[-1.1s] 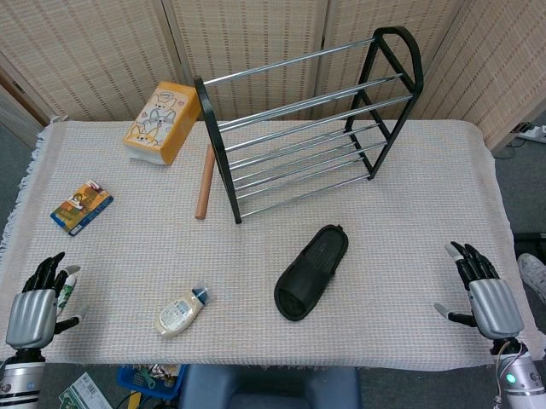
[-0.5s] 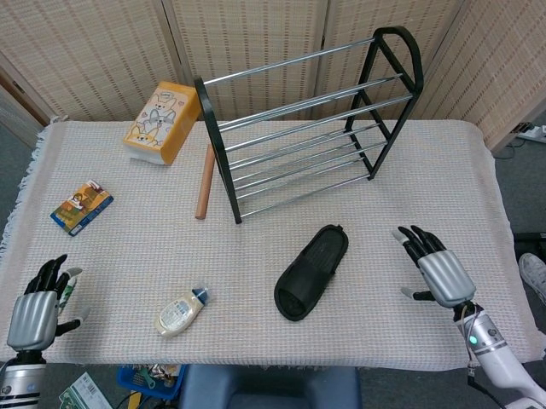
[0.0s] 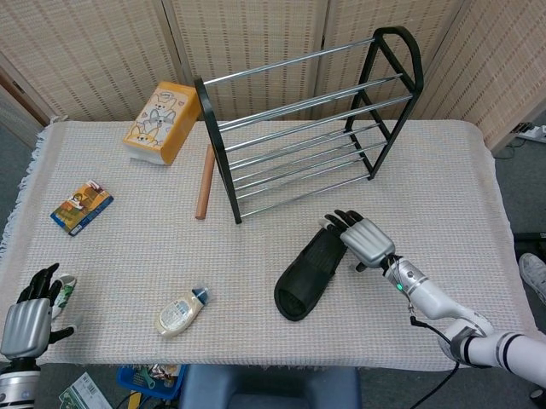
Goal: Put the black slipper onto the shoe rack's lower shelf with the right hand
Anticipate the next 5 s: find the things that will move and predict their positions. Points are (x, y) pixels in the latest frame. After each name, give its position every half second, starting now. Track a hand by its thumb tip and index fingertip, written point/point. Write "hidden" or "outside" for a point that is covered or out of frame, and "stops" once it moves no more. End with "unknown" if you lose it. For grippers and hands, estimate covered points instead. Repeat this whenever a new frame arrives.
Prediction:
black slipper: (311, 273) (311, 273) (310, 275) (310, 279) (303, 279) (313, 265) (330, 227) (319, 201) (310, 184) (304, 178) (296, 179)
left robot hand: (81, 318)/(73, 278) (79, 320)/(70, 280) (80, 321)/(71, 280) (81, 320)/(72, 280) (76, 322)/(68, 283) (78, 322)/(69, 283) (84, 318)/(77, 280) (76, 324)/(68, 285) (71, 327)/(63, 287) stops
right robot hand: (352, 268)/(321, 222) (346, 267)/(312, 229) (348, 270)/(313, 234) (347, 277)/(313, 239) (334, 277)/(305, 243) (349, 268)/(324, 233) (362, 240)/(346, 201) (347, 219)/(340, 181) (334, 204)/(332, 168) (326, 201)/(327, 160) (321, 204)/(320, 161)

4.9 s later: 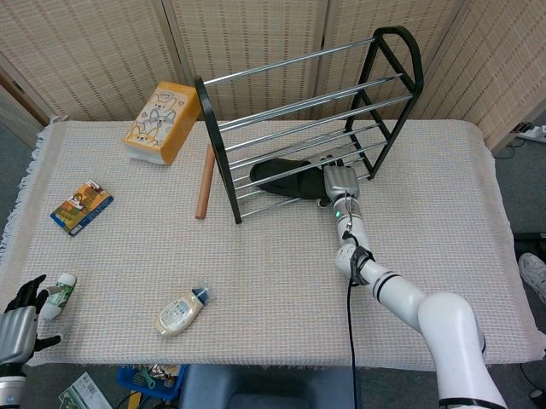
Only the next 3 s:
black slipper: (296, 179) (297, 180) (296, 179) (292, 173) stops
left robot hand: (68, 328)/(61, 289) (73, 327)/(66, 289) (75, 325)/(68, 287) (77, 324)/(69, 286) (77, 323)/(70, 285) (78, 321)/(71, 284) (92, 310)/(87, 273)
right robot hand: (318, 203)/(319, 160) (330, 211)/(324, 165) (341, 223)/(334, 177) (340, 235)/(329, 186) (336, 241)/(322, 190) (352, 236)/(344, 185) (419, 256)/(420, 198)

